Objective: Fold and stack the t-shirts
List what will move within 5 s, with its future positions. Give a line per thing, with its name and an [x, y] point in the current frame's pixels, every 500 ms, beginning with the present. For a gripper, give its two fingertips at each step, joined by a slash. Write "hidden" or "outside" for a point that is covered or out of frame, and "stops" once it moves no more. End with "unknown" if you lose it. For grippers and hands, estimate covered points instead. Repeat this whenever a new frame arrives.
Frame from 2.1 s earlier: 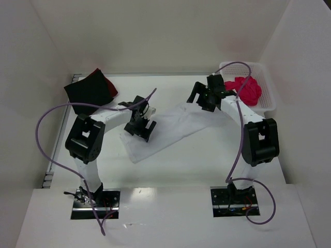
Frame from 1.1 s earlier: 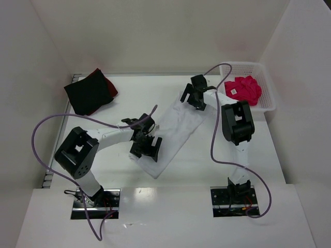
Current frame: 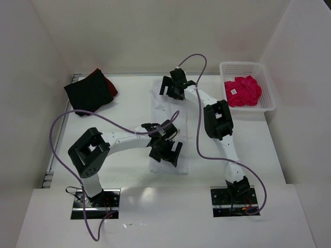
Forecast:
white t-shirt: [169, 127] [169, 127] [169, 127] [169, 127] [169, 127] [169, 127] [169, 126] [169, 123] [169, 111] stops
robot's left gripper: [161, 161]/[176, 165] [144, 133]/[160, 134] [142, 159]/[157, 157] [144, 168]/[156, 165] [146, 170]/[156, 169] [149, 171]/[156, 170] [151, 170]/[151, 170] [153, 158]/[153, 158] [154, 123]/[154, 123] [147, 112]/[156, 108] [141, 113]/[152, 109]
robot's right gripper: [160, 94]/[174, 97] [181, 76]/[195, 82] [184, 151]/[198, 158] [184, 172]/[196, 179] [182, 171]/[192, 176] [183, 169]/[188, 172] [185, 169]/[185, 169] [183, 154]/[183, 154] [186, 121]/[186, 121] [177, 104]/[185, 108] [185, 99]/[196, 104]

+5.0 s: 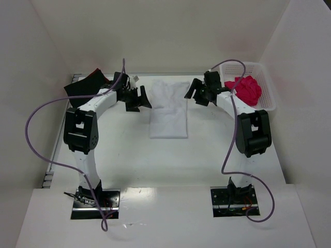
white t-shirt: [169, 110] [169, 110] [169, 110] [169, 110] [169, 117] [170, 130] [169, 126] [170, 119] [169, 103] [170, 96] [170, 96]
robot's left gripper: [141, 111]/[152, 107] [142, 136]/[154, 133] [145, 136]/[154, 134] [153, 137]/[156, 137] [151, 145]/[151, 145] [152, 158]/[152, 158] [149, 134]/[149, 134] [151, 110]/[151, 110] [153, 91]/[153, 91] [145, 88]/[157, 84] [148, 100]/[159, 98]
robot's right gripper: [185, 97]/[196, 102] [183, 135]/[193, 138] [182, 133]/[189, 136] [183, 135]/[184, 135] [185, 144]/[185, 144] [186, 154]/[186, 154] [188, 130]/[188, 130] [184, 107]/[184, 107] [183, 90]/[183, 90] [181, 81]/[193, 87] [183, 97]/[194, 102]

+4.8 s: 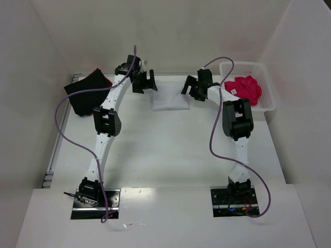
white t-shirt: [170, 96] [170, 96] [170, 96] [169, 98] [165, 113] [165, 126] [169, 133] [169, 133] [168, 130] [168, 126] [114, 85]
robot's left gripper: [145, 93]/[157, 90] [146, 111]/[156, 109] [151, 106]/[157, 104] [155, 111]/[155, 111] [149, 122]/[149, 122] [143, 138]/[147, 137] [141, 133]/[152, 129] [146, 133]/[156, 128] [155, 131]/[157, 130] [156, 121]/[156, 121] [115, 78]/[115, 78]
robot's right gripper: [182, 93]/[194, 98] [183, 99]/[192, 102] [184, 104]/[188, 105] [184, 109]/[184, 109] [181, 123]/[181, 123] [184, 136]/[185, 136] [181, 124]/[193, 129] [185, 115]/[200, 121] [190, 111]/[204, 118] [192, 110]/[206, 118] [195, 105]/[208, 113]

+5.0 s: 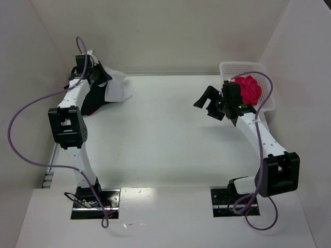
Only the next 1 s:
white t-shirt: [114, 85] [101, 84] [92, 85]
robot's left gripper: [112, 78]/[112, 78] [90, 73]/[90, 73] [75, 82]/[75, 82]

